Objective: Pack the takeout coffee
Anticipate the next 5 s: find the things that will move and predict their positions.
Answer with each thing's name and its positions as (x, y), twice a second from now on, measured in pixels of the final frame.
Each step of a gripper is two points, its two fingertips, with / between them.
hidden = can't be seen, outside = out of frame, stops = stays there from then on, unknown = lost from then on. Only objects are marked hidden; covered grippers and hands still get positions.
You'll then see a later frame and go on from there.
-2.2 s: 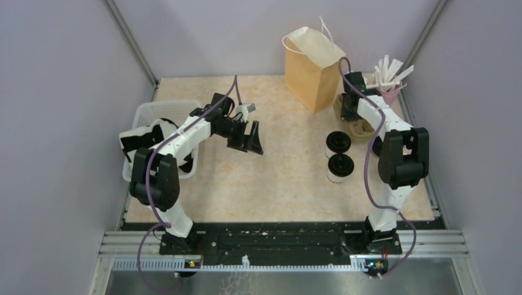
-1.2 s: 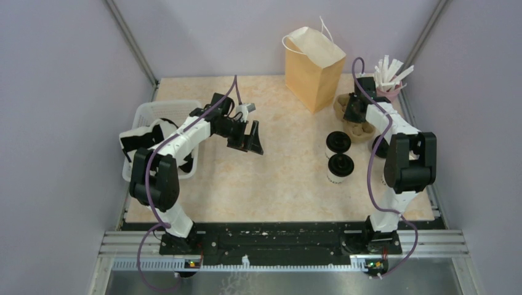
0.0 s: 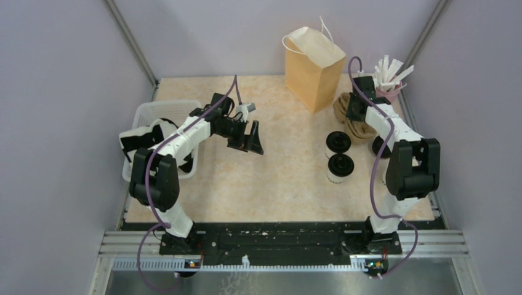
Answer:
cardboard cup carrier: (355, 116) (357, 115) (361, 113) (355, 111) (323, 126) (300, 138) (294, 142) (290, 134) (283, 125) (266, 125) (249, 120)
robot's left gripper: (249, 151)/(263, 153) (249, 151)/(263, 153) (248, 153)/(263, 154) (251, 156)/(264, 156) (263, 129)/(273, 121) (263, 127)/(275, 119) (268, 135)/(272, 133) (271, 131)/(271, 131) (253, 120)/(253, 120) (234, 117)/(234, 117) (224, 117)/(224, 117)
robot's right gripper: (353, 117)/(354, 117) (349, 119)/(349, 119) (350, 116)/(351, 116) (359, 112)/(359, 112) (328, 128)/(329, 128) (302, 153)/(302, 153) (301, 153)/(301, 153) (298, 158)/(315, 148) (331, 109)/(350, 114) (335, 67)/(350, 79) (328, 70)/(330, 71)

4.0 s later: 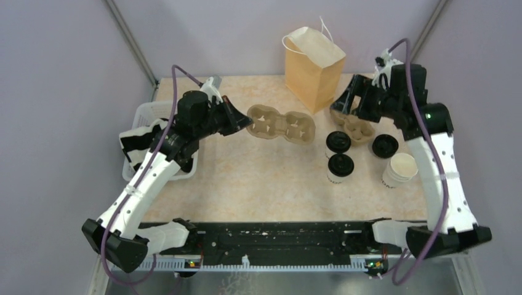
brown paper bag: (314, 70) (314, 70) (308, 73) (284, 105) (270, 140) (267, 135) (266, 138) stops
cardboard cup carrier: (281, 125) (265, 125) (247, 118) (227, 94) (222, 101) (228, 110) (224, 98) (231, 103) (238, 108) (249, 114) (259, 120)
robot's left gripper: (251, 120)/(251, 120) (234, 117)/(234, 117) (223, 116)/(223, 116) (189, 85)/(189, 85) (192, 104)/(192, 104) (197, 106)/(197, 106) (194, 96)/(194, 96) (200, 105)/(200, 105) (209, 102)/(209, 102) (224, 105)/(224, 105) (231, 114)/(231, 114)
robot's right gripper: (332, 106)/(351, 111) (334, 66)/(350, 78) (328, 70)/(329, 72) (301, 95)/(301, 95) (296, 124)/(296, 124) (296, 128)/(297, 128) (296, 127)/(296, 127) stops

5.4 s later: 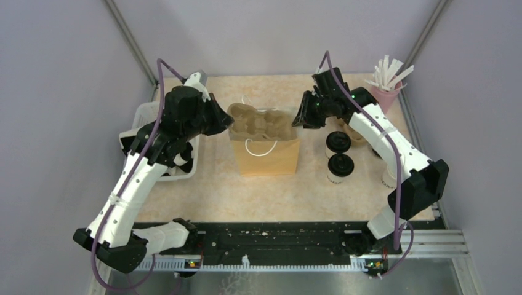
cardboard cup carrier: (261, 123) (263, 127) (266, 134) (268, 136) (268, 137) stops
robot's left gripper: (232, 119)/(232, 119) (233, 123)/(233, 123) (237, 133)/(237, 133) (238, 135)/(238, 135) (239, 136)/(242, 135) (222, 135)/(239, 130) (227, 121)/(244, 117) (229, 124)/(245, 122) (224, 131)/(242, 128) (209, 130)/(230, 126) (200, 132)/(222, 128)
robot's right gripper: (293, 125)/(298, 126) (298, 120)/(301, 120) (299, 121)/(299, 121) (299, 122)/(299, 122) (299, 122)/(299, 122) (298, 122)/(299, 122) (297, 121)/(305, 122) (295, 117)/(308, 117) (290, 107)/(306, 104) (245, 131)/(248, 130) (259, 148)/(261, 147)

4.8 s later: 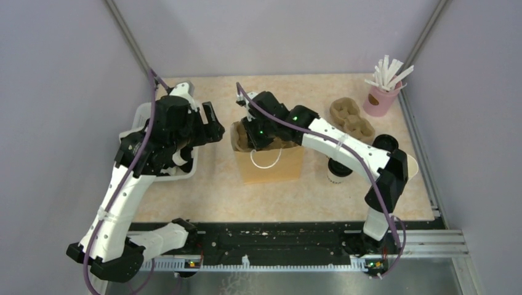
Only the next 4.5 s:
cardboard cup carrier: (266, 139) (272, 143) (273, 144) (273, 144) (273, 144) (273, 146) (275, 150) (269, 148) (267, 147) (264, 150)
robot's left gripper: (201, 133)/(223, 129) (202, 132)/(225, 128) (222, 130)/(237, 129) (244, 121)/(257, 121) (247, 122)/(259, 122) (255, 123)/(256, 123) (258, 121)/(258, 121) (255, 116)/(255, 116) (251, 119)/(251, 119) (251, 122)/(251, 122)
robot's right gripper: (249, 145)/(251, 144) (254, 141)/(260, 138) (261, 128)/(270, 125) (267, 130)/(277, 128) (267, 130)/(276, 127) (269, 134)/(277, 131) (271, 139)/(279, 137) (294, 118)/(318, 113) (278, 126)/(300, 126) (255, 117)/(267, 122)

